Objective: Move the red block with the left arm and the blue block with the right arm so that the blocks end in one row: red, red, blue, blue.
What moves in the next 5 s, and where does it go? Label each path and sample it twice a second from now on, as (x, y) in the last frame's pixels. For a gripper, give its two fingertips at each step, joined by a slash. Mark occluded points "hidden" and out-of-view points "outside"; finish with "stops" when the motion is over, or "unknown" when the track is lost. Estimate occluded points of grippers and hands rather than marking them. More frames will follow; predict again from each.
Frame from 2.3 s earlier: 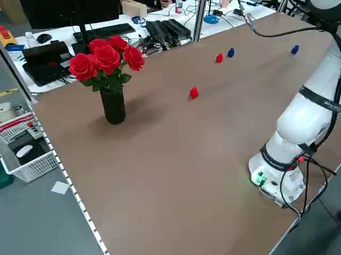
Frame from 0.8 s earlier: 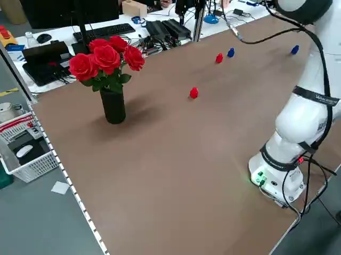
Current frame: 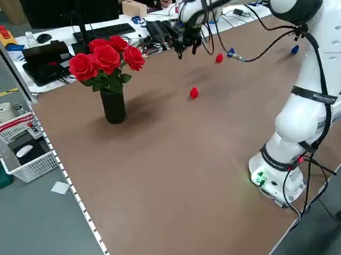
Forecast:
red block: (194, 93) (194, 93) (194, 93) (194, 93) (194, 93) (195, 92) (196, 90) (198, 86) (201, 75) (204, 67) (206, 65)
blue block: (295, 50) (295, 50) (295, 50) (295, 50) (295, 50) (293, 50) (290, 49) (286, 48) (278, 48) (273, 48) hidden
left gripper: (180, 59)/(194, 54) (184, 76)/(197, 71) (187, 87)/(198, 83) (189, 89)/(198, 86) (191, 91)/(198, 89) (193, 91)/(199, 90) (195, 89)/(201, 88) (197, 84)/(203, 84) (200, 73)/(206, 73) (203, 66)/(208, 65) (205, 64)/(210, 62)
right gripper: (296, 41)/(306, 41) (295, 45)/(303, 45) (294, 47)/(302, 47) (294, 47)/(301, 48) (294, 47)/(300, 48) (293, 47)/(298, 48) (289, 46)/(294, 47) (285, 46)/(290, 46) (277, 45)/(282, 46) (268, 45)/(273, 46) (258, 46)/(263, 46)

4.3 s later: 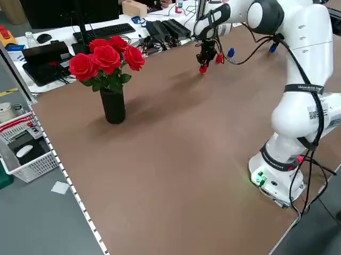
blue block: (273, 48) hidden hidden hidden hidden (248, 48) stops
left gripper: (202, 67)/(207, 66) (204, 65)/(209, 63) (206, 62)/(211, 60) (205, 58)/(212, 56) (204, 55)/(214, 51) (202, 48)/(214, 44) (197, 32)/(211, 28) (192, 19)/(209, 15) outside outside outside
right gripper: (272, 45)/(277, 46) (262, 45)/(267, 46) (254, 46)/(258, 46) (251, 46)/(256, 47) (248, 46)/(253, 47) (246, 47)/(251, 47) (246, 47)/(250, 48) (245, 47)/(250, 48) (244, 46)/(251, 47) outside outside

